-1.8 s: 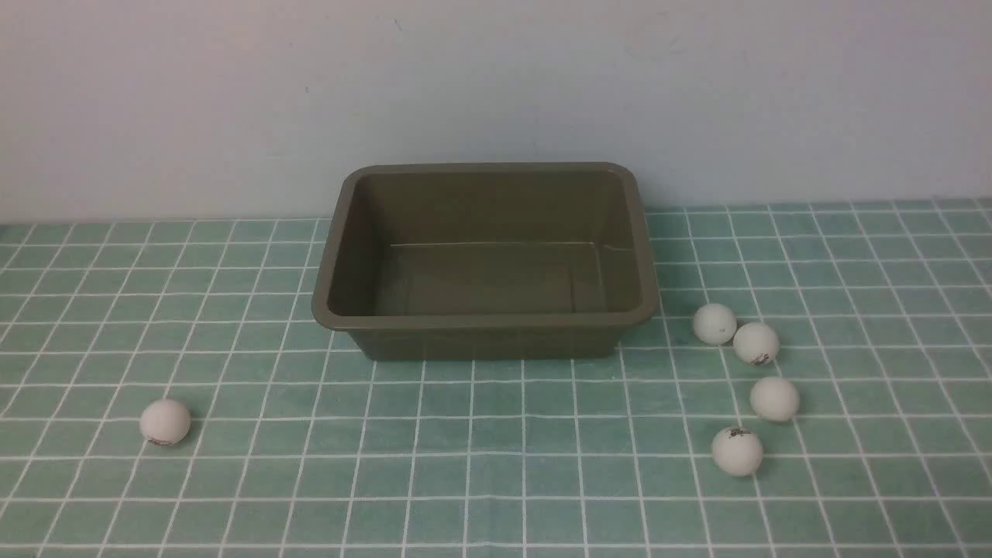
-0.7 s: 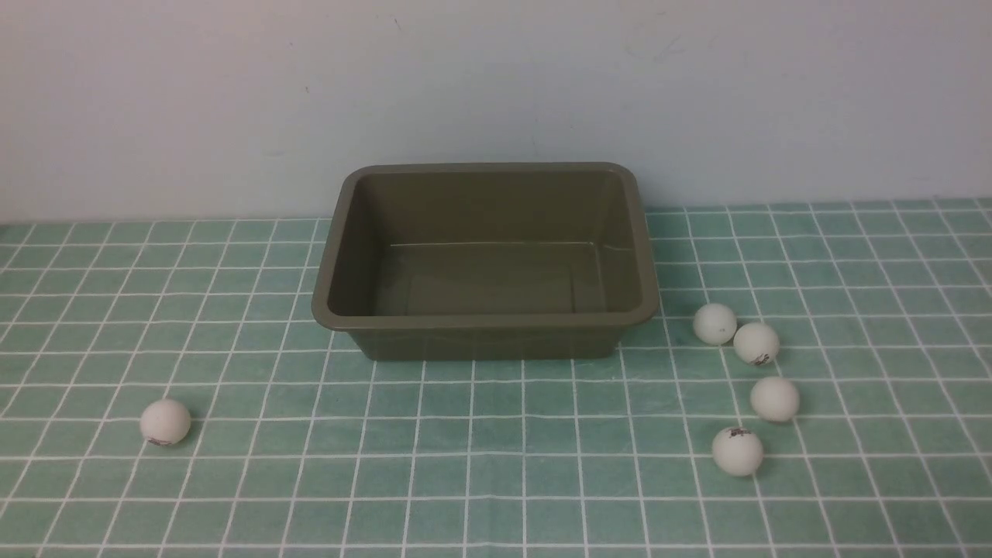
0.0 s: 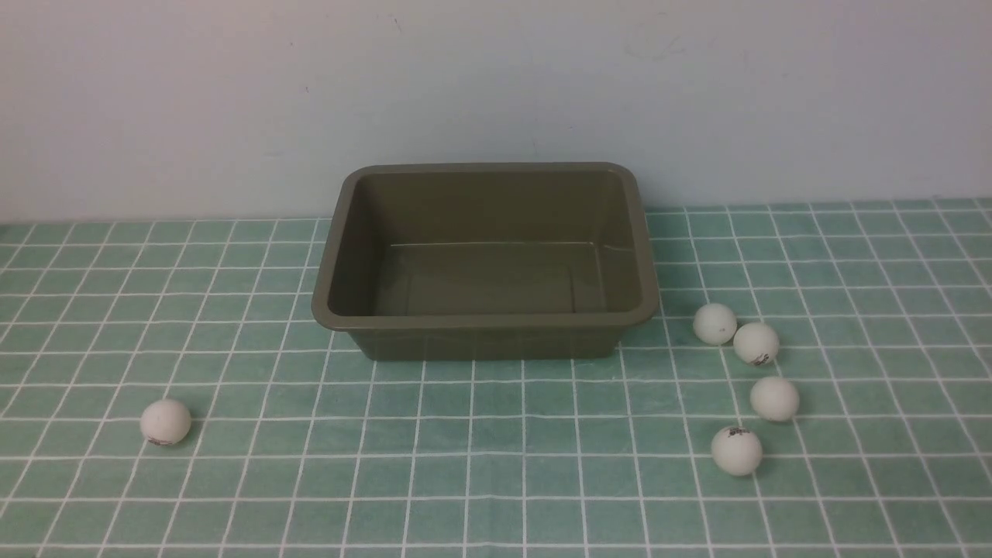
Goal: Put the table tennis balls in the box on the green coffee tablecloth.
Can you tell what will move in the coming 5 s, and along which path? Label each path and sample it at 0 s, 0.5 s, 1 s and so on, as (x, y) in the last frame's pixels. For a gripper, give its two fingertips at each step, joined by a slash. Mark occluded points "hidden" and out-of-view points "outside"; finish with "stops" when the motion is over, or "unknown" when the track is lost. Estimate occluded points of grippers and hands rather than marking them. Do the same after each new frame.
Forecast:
right gripper: outside outside outside outside outside outside (790, 364)/(800, 384) (725, 305)/(739, 322) (724, 267)/(741, 281) (722, 285)/(742, 296) (718, 301)/(741, 307)

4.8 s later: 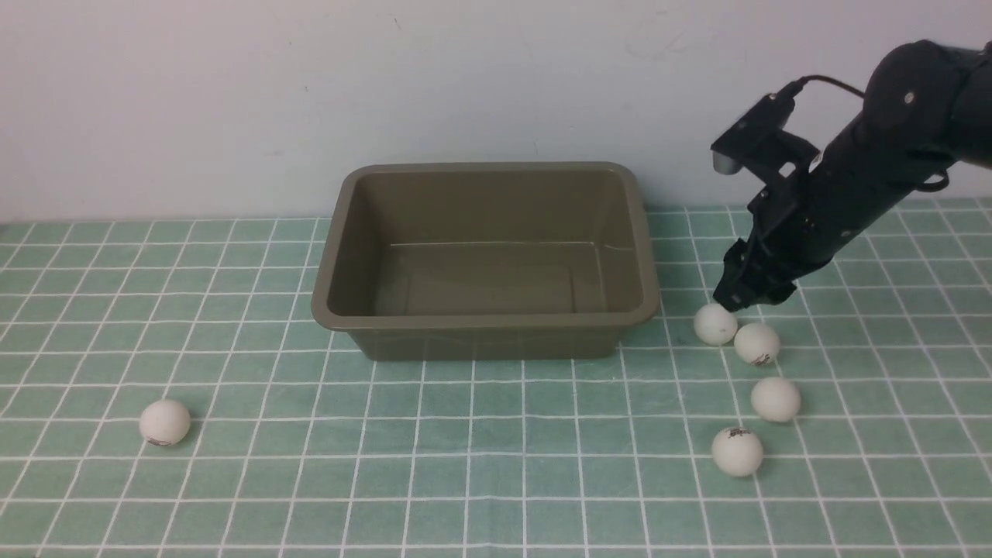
white table tennis ball: (715, 324) (715, 324) (715, 324) (715, 324) (715, 264) (642, 226) (569, 229) hidden (543, 276) (522, 260) (499, 264)
right gripper: (721, 296)/(742, 305) (715, 309)/(738, 310) (708, 322)/(734, 315) (702, 335)/(730, 319) (699, 273)/(730, 259) (625, 236)/(657, 222) (549, 255)/(582, 242) (549, 279)/(580, 264) (614, 235)/(644, 219) (769, 206)/(800, 190) (753, 293)/(806, 282)

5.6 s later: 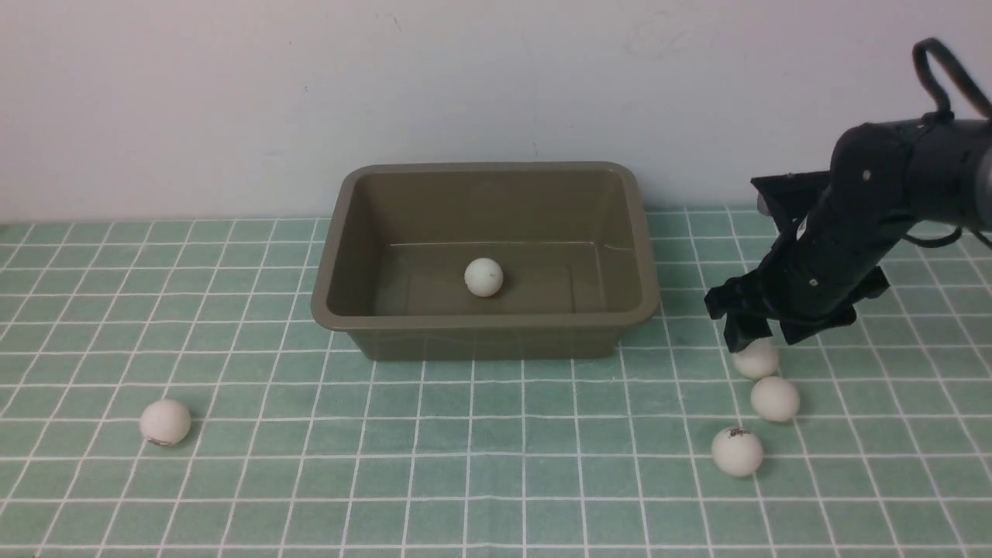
white table tennis ball: (755, 357) (712, 292) (670, 228) (623, 193) (568, 268) (547, 297) (520, 268) (495, 250) (482, 239) (471, 243) (457, 245)
right gripper: (736, 344)/(795, 336) (691, 288)/(747, 278) (647, 231)/(699, 219) (599, 203)/(647, 189) (549, 272)/(595, 256) (557, 243)/(614, 226) (686, 128)/(752, 109) (883, 193)/(959, 182) (813, 330)/(884, 335) (789, 366)/(856, 364) (750, 381)/(811, 374)

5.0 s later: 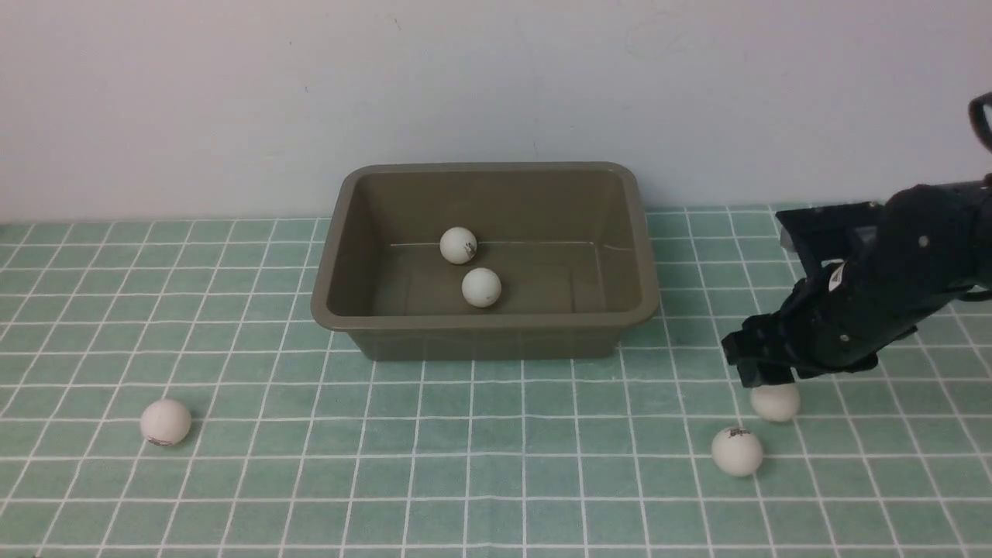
white table tennis ball: (775, 398) (776, 398) (771, 368) (744, 245) hidden hidden (526, 291) (517, 280) stops
right gripper: (750, 381)/(811, 374) (755, 393)/(812, 382) (747, 384)/(799, 374) (700, 263)/(748, 251) (595, 262)/(637, 249) (537, 258)/(575, 246) (578, 241)/(613, 230) (684, 313)/(729, 304) (728, 426)/(778, 425) (712, 467)/(755, 473) (697, 484)/(742, 487)

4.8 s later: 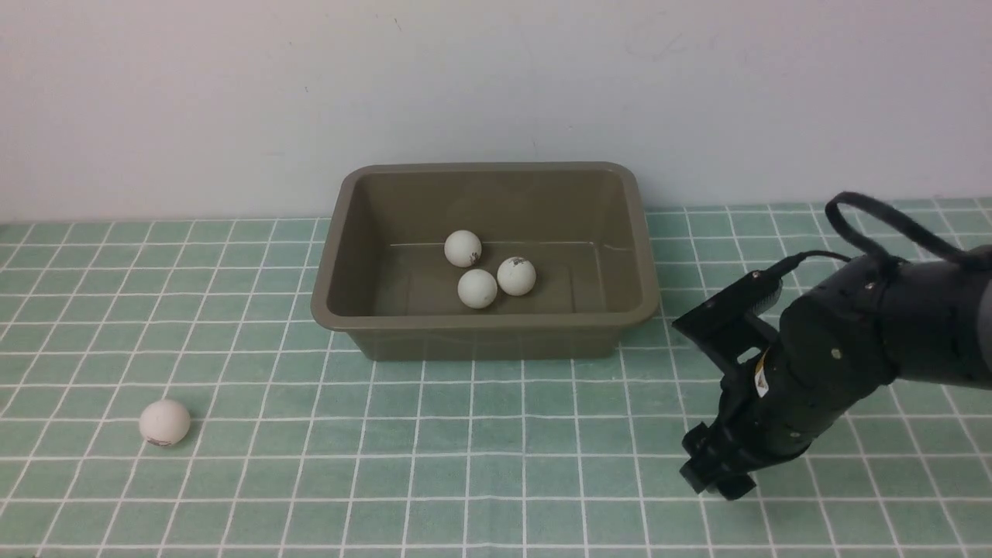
white table tennis ball: hidden hidden hidden hidden hidden (553, 301) (523, 304) (498, 310) stops
right gripper: (696, 484)/(738, 491) (687, 453)/(736, 454) (632, 301)/(681, 304) (590, 221)/(636, 224) (565, 251)/(606, 250) (540, 281)/(576, 275) (577, 176)/(616, 167) outside outside outside (987, 343)/(983, 440)

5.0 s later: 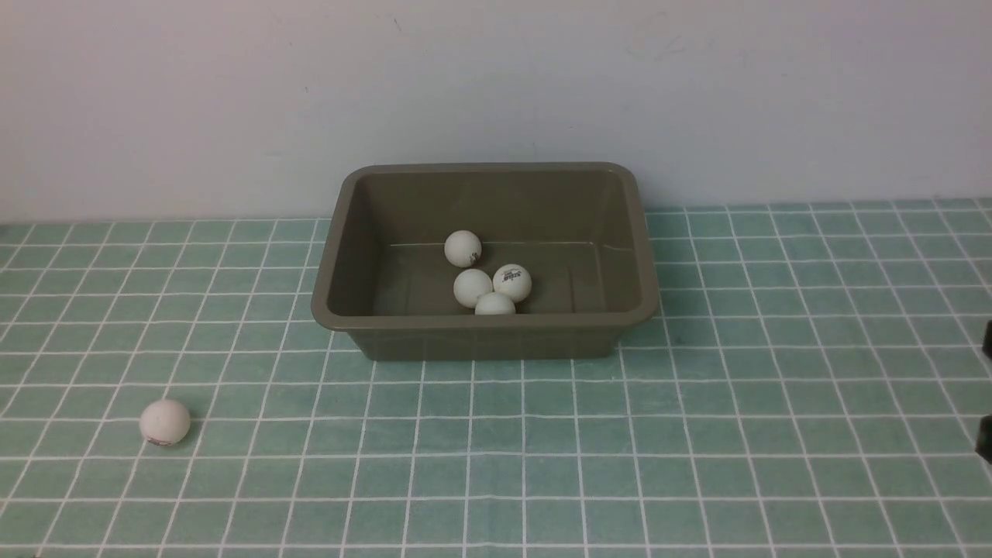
left gripper: outside outside outside (95, 513)/(119, 527) outside outside outside (90, 351)/(135, 326) (105, 381)/(155, 366) (120, 411)/(175, 405) (129, 429)/(188, 429)

